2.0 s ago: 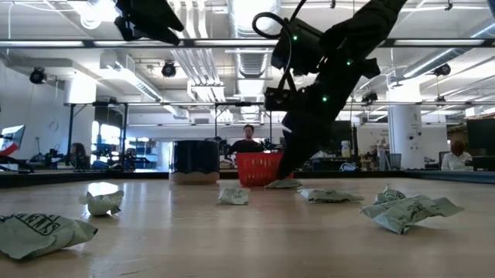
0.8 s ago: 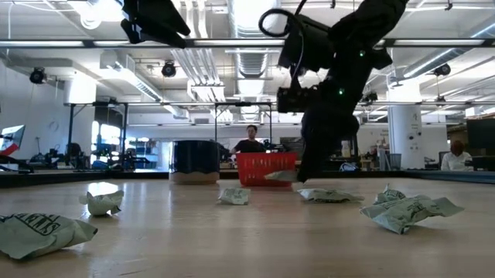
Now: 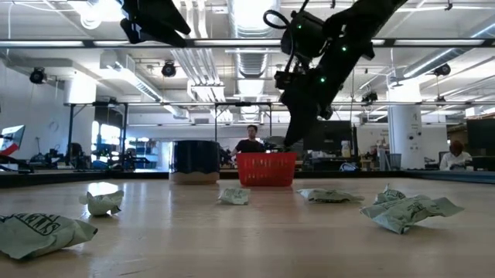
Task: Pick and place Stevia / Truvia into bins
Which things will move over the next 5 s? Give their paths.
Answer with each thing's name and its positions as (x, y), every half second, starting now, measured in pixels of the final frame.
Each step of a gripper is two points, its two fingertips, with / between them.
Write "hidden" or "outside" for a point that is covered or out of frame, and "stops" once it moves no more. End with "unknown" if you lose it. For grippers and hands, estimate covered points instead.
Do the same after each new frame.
green sweetener packet: (234, 196) (234, 196) (234, 196) (234, 196) (235, 196) (238, 194) (253, 154) (258, 118) (255, 138) hidden hidden
robot's left gripper: (186, 44)/(190, 33) (186, 45)/(185, 31) (217, 112)/(206, 103) (233, 166)/(222, 163) (235, 181)/(224, 180) (236, 197)/(229, 199) (247, 165)/(247, 165) (254, 118)/(254, 118) (248, 133)/(250, 135) (242, 107)/(246, 109) (204, 62)/(208, 58)
robot's right gripper: (287, 144)/(288, 144) (288, 130)/(289, 133) (353, 100)/(347, 111) (432, 97)/(423, 110) (453, 101)/(444, 114) (450, 104)/(441, 115) (403, 91)/(396, 102) (362, 133)/(355, 141) (340, 147)/(330, 159) (343, 178)/(327, 190) (315, 205)/(311, 207)

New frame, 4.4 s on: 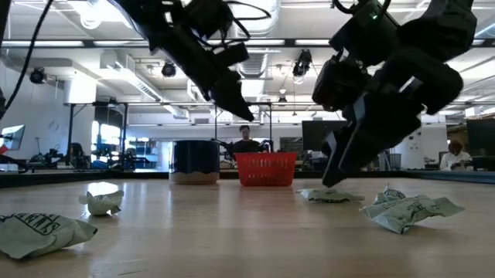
green sweetener packet: (329, 195) (336, 193) (342, 190) (316, 110) (298, 120) (282, 132) (266, 135) hidden hidden hidden hidden
robot's left gripper: (246, 116)/(250, 119) (213, 66)/(217, 63) (174, 54)/(178, 45) (158, 56)/(156, 43) (163, 74)/(161, 56) (163, 86)/(163, 67) (152, 125)/(150, 111) (134, 129)/(122, 112) (145, 142)/(113, 134) (129, 192)/(86, 192) (117, 209)/(96, 210)
robot's right gripper: (343, 169)/(328, 182) (314, 204)/(309, 206) (321, 194)/(320, 194) (291, 99)/(291, 100) (277, 112)/(278, 112) (268, 134)/(268, 134) (259, 124)/(260, 125) (260, 119)/(261, 124) (303, 117)/(300, 125) (348, 67)/(344, 77) (375, 55)/(371, 65)

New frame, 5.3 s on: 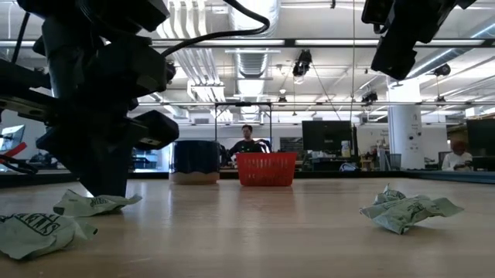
green sweetener packet: (95, 204) (94, 205) (94, 205) (94, 205) (94, 204) (108, 203) (127, 202) (141, 199) (244, 120) (272, 116) hidden
robot's left gripper: (111, 207)/(110, 207) (82, 192)/(54, 181) (144, 180)/(107, 159) (151, 209)/(100, 205) (131, 221)/(69, 226) (126, 219)/(71, 228) (115, 220)/(99, 223) (124, 211)/(124, 211) (242, 128)/(242, 128) (267, 120)/(267, 120) (263, 126)/(267, 127)
robot's right gripper: (378, 58)/(374, 68) (378, 59)/(374, 70) (382, 63)/(378, 72) (391, 73)/(386, 80) (391, 78)/(387, 83) (383, 75)/(380, 80) (384, 76)/(381, 81) (383, 76)/(381, 81) (372, 81)/(371, 86) (361, 96)/(360, 100) (368, 109)/(367, 115)

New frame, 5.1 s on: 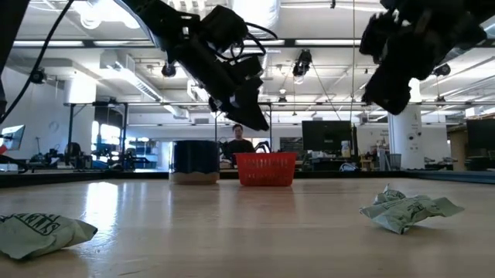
green sweetener packet: (390, 198) (390, 198) (390, 198) (382, 196) (370, 191) (314, 121) (288, 114) (276, 130) hidden hidden hidden
robot's left gripper: (259, 126)/(265, 127) (226, 110)/(230, 104) (202, 107)/(206, 100) (188, 115)/(192, 108) (182, 123)/(185, 116) (177, 120)/(176, 110) (175, 121)/(172, 111) (191, 110)/(191, 98) (193, 102)/(194, 88) (167, 87)/(158, 65) (102, 61)/(55, 27)
robot's right gripper: (367, 93)/(365, 101) (386, 79)/(373, 90) (384, 128)/(355, 145) (392, 197)/(367, 202) (382, 200)/(381, 200) (327, 126)/(327, 126) (295, 117)/(295, 117) (277, 133)/(277, 133) (272, 132)/(273, 132) (297, 112)/(295, 116) (346, 97)/(342, 101)

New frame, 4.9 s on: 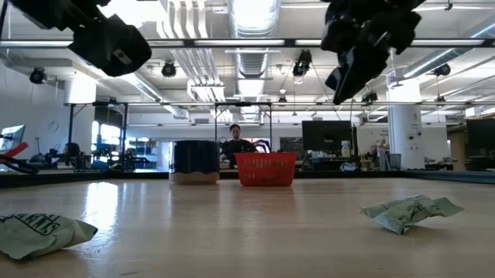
green sweetener packet: hidden hidden hidden (5, 218) (47, 210) (116, 179) (210, 126) (257, 110) (266, 123) (269, 146) (268, 152)
robot's left gripper: (104, 63)/(65, 29) (62, 136)/outside (19, 202)/outside (16, 229)/outside outside (115, 187)/(113, 188) (217, 118)/(217, 118) (256, 112)/(257, 112) (258, 123)/(259, 123) (253, 114)/(260, 114) (242, 93)/(247, 89)
robot's right gripper: (340, 98)/(335, 103) (366, 100)/(363, 105) (371, 98)/(368, 102) (371, 98)/(369, 103) (371, 99)/(369, 103) (372, 100)/(370, 104) (380, 101)/(377, 105) (392, 115)/(389, 119) (380, 112)/(378, 116) (383, 99)/(380, 104) (448, 50)/(436, 60)

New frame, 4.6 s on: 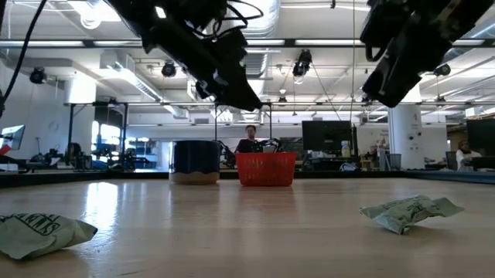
green sweetener packet: hidden hidden hidden hidden hidden hidden (383, 106) (308, 101) (280, 127) (265, 148) (265, 151)
robot's left gripper: (252, 109)/(258, 107) (240, 92)/(245, 89) (227, 107)/(231, 104) (225, 109)/(229, 107) (221, 116)/(225, 113) (221, 116)/(225, 113) (225, 102)/(229, 97) (226, 101)/(230, 94) (221, 85)/(221, 74) (174, 82)/(169, 66) (105, 61)/(64, 23)
robot's right gripper: (391, 85)/(386, 91) (463, 52)/(449, 63) outside outside outside outside (377, 102)/(377, 102) (308, 99)/(308, 99) (281, 129)/(281, 129) (271, 142)/(274, 143) (303, 112)/(298, 121)

